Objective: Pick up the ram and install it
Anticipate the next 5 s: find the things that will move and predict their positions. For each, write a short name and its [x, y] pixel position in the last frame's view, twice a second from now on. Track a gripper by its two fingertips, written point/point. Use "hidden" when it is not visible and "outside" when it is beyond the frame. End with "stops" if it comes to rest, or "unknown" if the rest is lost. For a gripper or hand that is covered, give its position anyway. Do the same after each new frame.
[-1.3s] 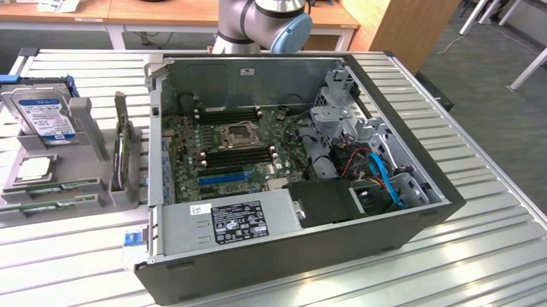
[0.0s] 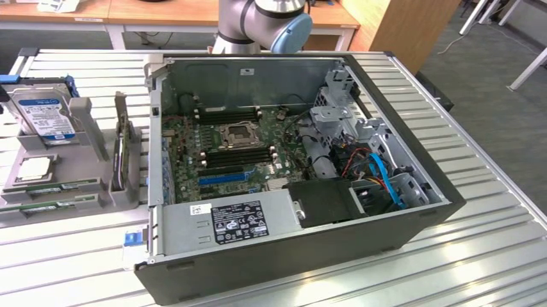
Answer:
black robot gripper: outside outside outside outside [8, 130]/[15, 119] [10, 133]/[17, 121] [12, 136]/[19, 124] [13, 139]/[20, 127] [15, 141]/[21, 129] [16, 143]/[23, 130] [18, 145]/[25, 132]

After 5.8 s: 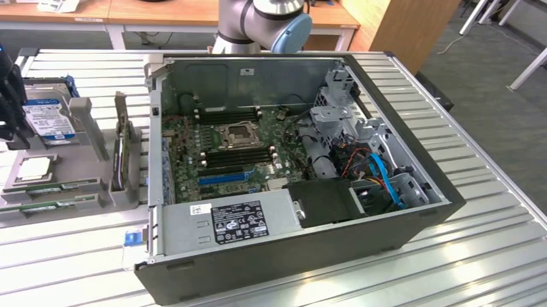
black robot gripper: [21, 148]/[27, 136] [22, 150]/[29, 138] [24, 152]/[30, 140] [25, 154]/[32, 142] [27, 156]/[33, 144] [28, 158]/[35, 145] [30, 160]/[36, 147] [30, 160]/[37, 148] [30, 161]/[37, 149] [29, 164]/[36, 151] [28, 167]/[35, 154]

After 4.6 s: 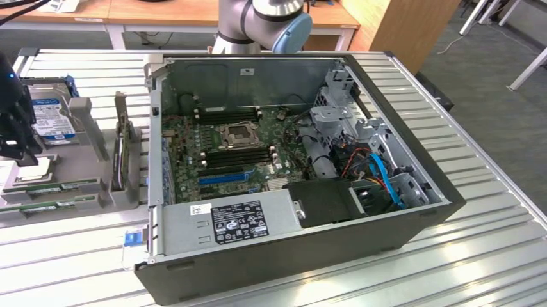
black robot gripper: [29, 165]/[36, 152] [28, 168]/[35, 154] [27, 171]/[33, 157] [25, 174]/[32, 160] [24, 177]/[31, 163] [24, 180]/[30, 165] [23, 183]/[30, 168] [22, 185]/[29, 171] [22, 188]/[28, 173] stops

